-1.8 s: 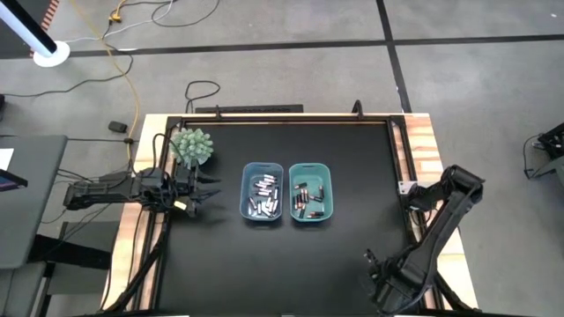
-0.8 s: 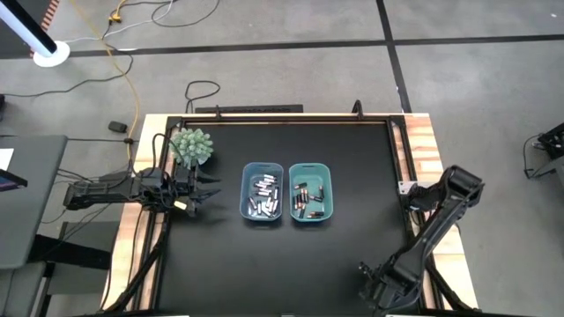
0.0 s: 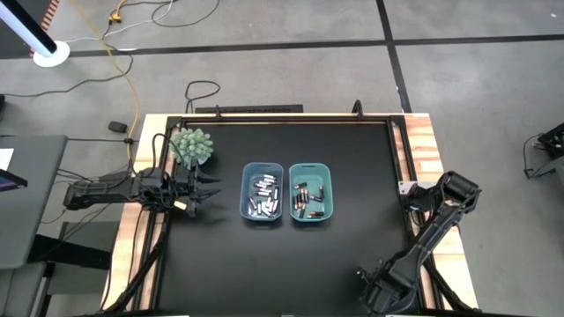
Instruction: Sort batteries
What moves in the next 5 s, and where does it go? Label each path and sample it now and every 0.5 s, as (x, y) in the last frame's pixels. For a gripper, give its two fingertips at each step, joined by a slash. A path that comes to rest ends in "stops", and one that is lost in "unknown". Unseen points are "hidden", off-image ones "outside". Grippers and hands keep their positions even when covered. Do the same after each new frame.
robot's right gripper: (378, 292)/(386, 283) (379, 287)/(387, 279) (378, 287)/(385, 279) (375, 290)/(382, 282) (377, 289)/(378, 288) (366, 281)/(367, 280) (337, 240)/(339, 239) (298, 189)/(300, 188) (299, 191)/(301, 191) (300, 195)/(304, 194) (300, 200)/(310, 198)

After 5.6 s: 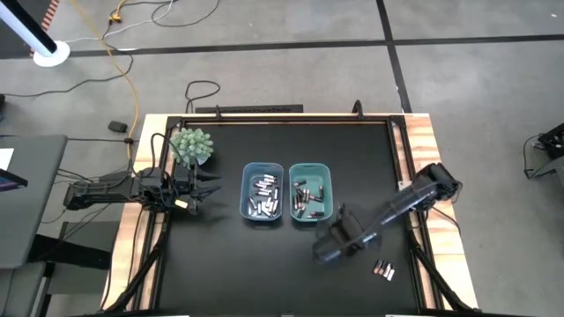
robot's right gripper: (341, 230)/(351, 233) (352, 254)/(362, 256) (361, 272)/(372, 272) (374, 282)/(385, 281) (391, 265)/(400, 262) (383, 265)/(395, 255) (374, 271)/(384, 255) (370, 273)/(379, 257) (371, 273)/(379, 256) (374, 275)/(383, 259) (377, 276)/(385, 259)

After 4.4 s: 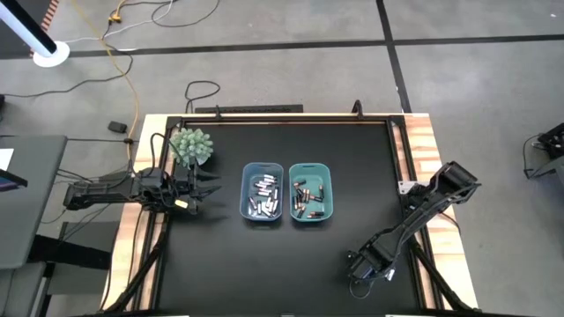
robot's right gripper: (374, 275)/(383, 259) (376, 275)/(385, 259) (379, 277)/(387, 260) (380, 276)/(386, 262) (377, 273)/(383, 261) (366, 259)/(375, 250) (328, 205)/(337, 201) (298, 166)/(306, 163) (297, 184)/(309, 179) (300, 192)/(313, 189) (298, 183)/(311, 182)

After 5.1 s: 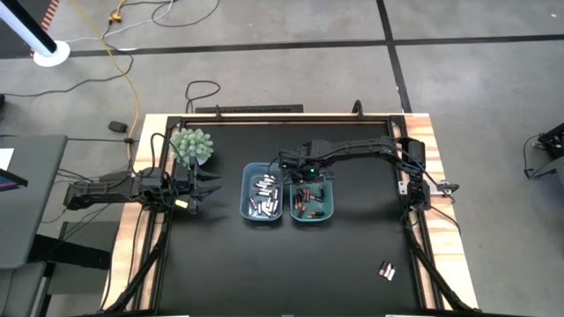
robot's right gripper: (297, 183)/(310, 182) (298, 182)/(310, 180) (297, 182)/(311, 181) (296, 183)/(311, 182) (299, 183)/(313, 181) (299, 183)/(316, 181) (297, 185)/(317, 183) (302, 197)/(321, 188) (344, 240)/(359, 223) (367, 263)/(381, 246) (375, 274)/(388, 255)

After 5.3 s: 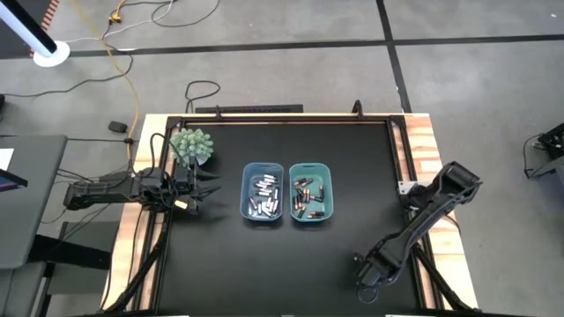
robot's right gripper: (376, 278)/(387, 258) (377, 281)/(388, 261) (379, 283)/(390, 265) (379, 281)/(388, 266) (376, 276)/(385, 262) (365, 267)/(376, 254) (363, 264)/(376, 253) (370, 270)/(381, 257) (375, 274)/(384, 260) stops

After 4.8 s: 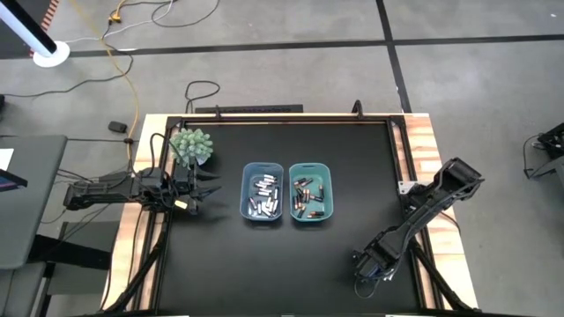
green plastic bin: (311, 192) (311, 192) (311, 192) (311, 192) (311, 192) (311, 192) (311, 192) (311, 192) (311, 193) (312, 193) (317, 211)
black and copper battery: (307, 183) (307, 183) (307, 183) (307, 183) hidden hidden hidden hidden hidden hidden (308, 201)
robot's right gripper: (376, 277)/(384, 262) (377, 275)/(383, 264) (370, 270)/(377, 260) (338, 238)/(346, 231) (296, 184)/(302, 179) (299, 192)/(309, 184) (308, 197)/(318, 189) (306, 197)/(316, 188) (303, 199)/(318, 186) (300, 208)/(314, 192) (327, 236)/(339, 216)

